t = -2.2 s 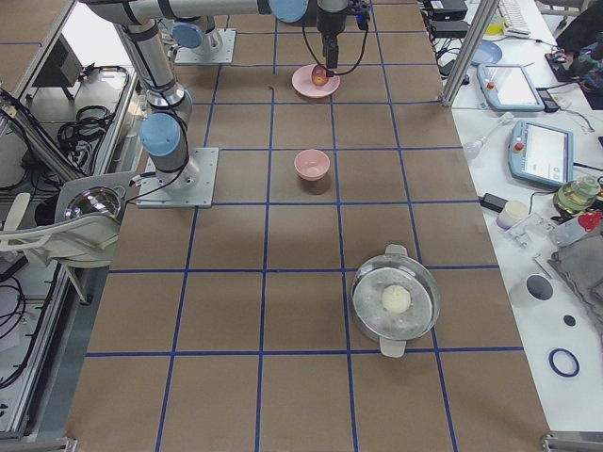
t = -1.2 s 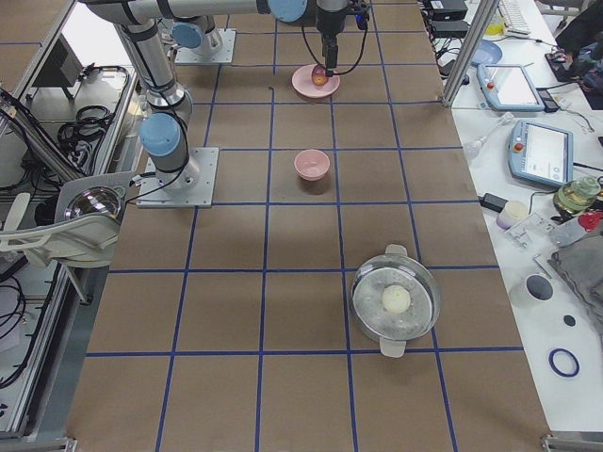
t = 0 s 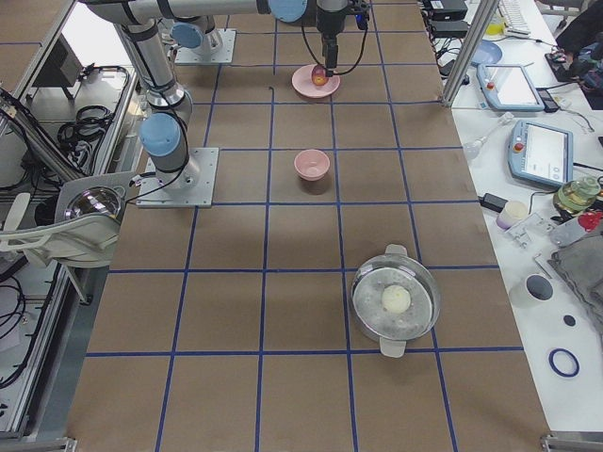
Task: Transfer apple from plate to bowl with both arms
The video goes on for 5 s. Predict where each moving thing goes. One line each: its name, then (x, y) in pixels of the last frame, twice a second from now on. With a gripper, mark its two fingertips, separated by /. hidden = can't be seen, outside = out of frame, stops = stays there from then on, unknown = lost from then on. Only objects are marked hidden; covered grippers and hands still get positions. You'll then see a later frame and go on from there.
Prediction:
red apple: (319, 76) (319, 76) (319, 76) hidden (321, 75) (323, 74) (327, 70) (330, 67) (333, 63) stops
pink bowl: (312, 165) (312, 165) (312, 165) (312, 165) (311, 167) (312, 163) (317, 144) (317, 133) (313, 127) (310, 121) (309, 120)
left gripper: (329, 76)/(329, 72) (328, 83)/(328, 78) (324, 106)/(324, 101) (313, 152)/(313, 146) (309, 159)/(309, 154) (310, 153)/(310, 150) (315, 135)/(315, 132) (317, 124)/(317, 121) (317, 118)/(317, 114) (317, 112)/(317, 107) (325, 98)/(325, 93)
right gripper: (328, 45)/(328, 40) (327, 47)/(327, 42) (324, 52)/(324, 47) (320, 64)/(320, 58) (321, 74)/(321, 68) (323, 77)/(323, 71) (327, 73)/(327, 67) (330, 69)/(330, 64) (332, 66)/(332, 60) stops

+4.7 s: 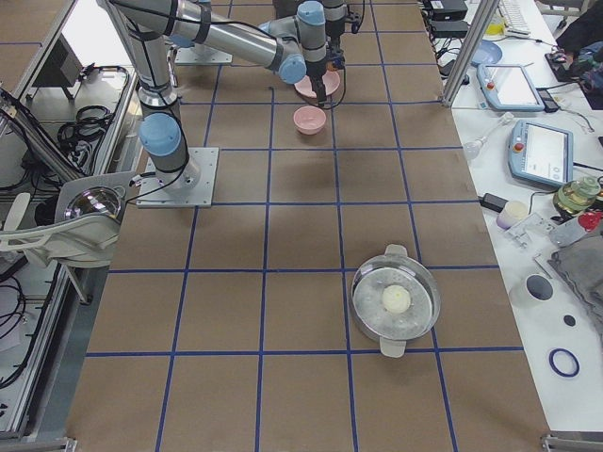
red apple: (335, 59) (336, 65) (337, 70) (333, 78) (325, 88) (316, 99) (309, 109) (301, 118) (298, 123) stops
left gripper: (322, 106)/(322, 101) (328, 92)/(328, 87) (333, 78)/(333, 74) (333, 72)/(333, 67) (328, 72)/(328, 67) (324, 72)/(324, 67) stops
right gripper: (335, 62)/(335, 56) (337, 67)/(337, 62) (339, 73)/(339, 67) (336, 81)/(336, 75) (329, 91)/(329, 85) (321, 102)/(321, 95) (317, 107)/(317, 100) (319, 105)/(319, 99) (322, 95)/(322, 89) (326, 78)/(326, 72) (324, 61)/(324, 56)

